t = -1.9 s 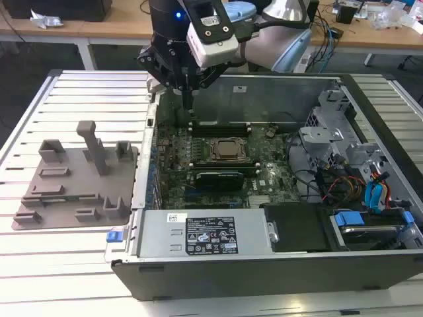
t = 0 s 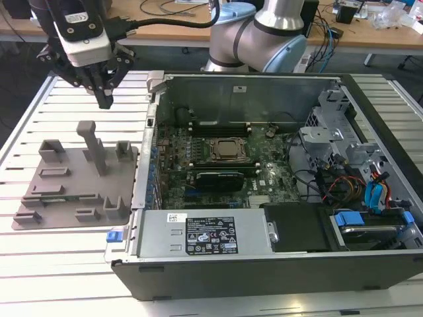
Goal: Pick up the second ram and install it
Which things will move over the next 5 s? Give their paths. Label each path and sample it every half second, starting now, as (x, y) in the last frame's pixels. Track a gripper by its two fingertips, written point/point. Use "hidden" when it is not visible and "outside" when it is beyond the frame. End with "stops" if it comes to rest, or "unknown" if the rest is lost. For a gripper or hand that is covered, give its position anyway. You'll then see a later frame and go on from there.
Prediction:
gripper: (113, 106)/(112, 106) (94, 106)/(93, 106) (80, 106)/(80, 106) (61, 106)/(61, 106) (43, 106)/(43, 106) (29, 107)/(29, 107) (19, 107)/(19, 107) (8, 107)/(8, 107) outside outside (5, 108)/(5, 108)

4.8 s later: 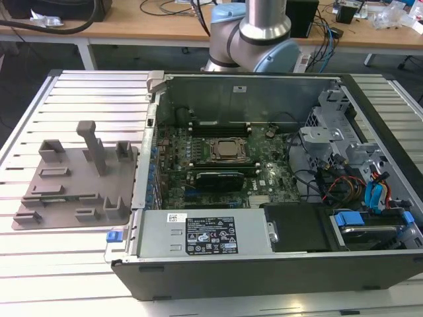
gripper: outside (18, 108)/(18, 108) (40, 108)/(40, 108) (33, 122)/(33, 122) (32, 124)/(32, 124) stops

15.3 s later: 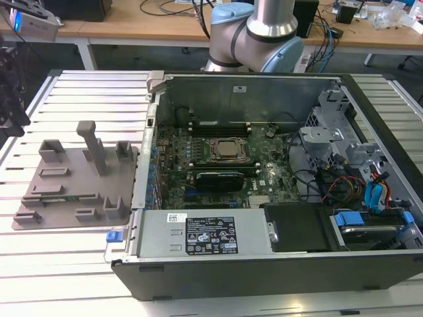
gripper: (27, 124)/(22, 133) (29, 127)/(24, 136) (30, 128)/(25, 137) (31, 129)/(26, 139) (33, 133)/(28, 142) (34, 135)/(29, 144) (35, 136)/(31, 146) (37, 140)/(33, 149) (39, 142)/(34, 152) (41, 145)/(36, 155) (43, 149)/(39, 158)

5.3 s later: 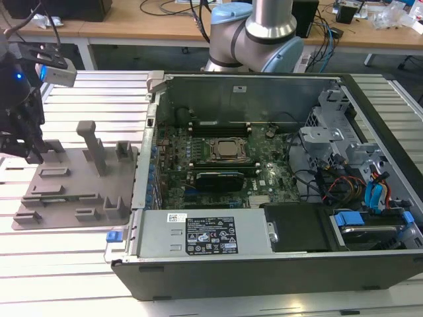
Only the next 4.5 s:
gripper: (45, 152)/(41, 161) (47, 155)/(43, 164) (48, 158)/(45, 167) (51, 162)/(47, 171) (54, 168)/(51, 177) (57, 172)/(54, 181) (60, 177)/(57, 185) (62, 180)/(59, 189) (64, 183)/(61, 192) (65, 188)/(62, 196)

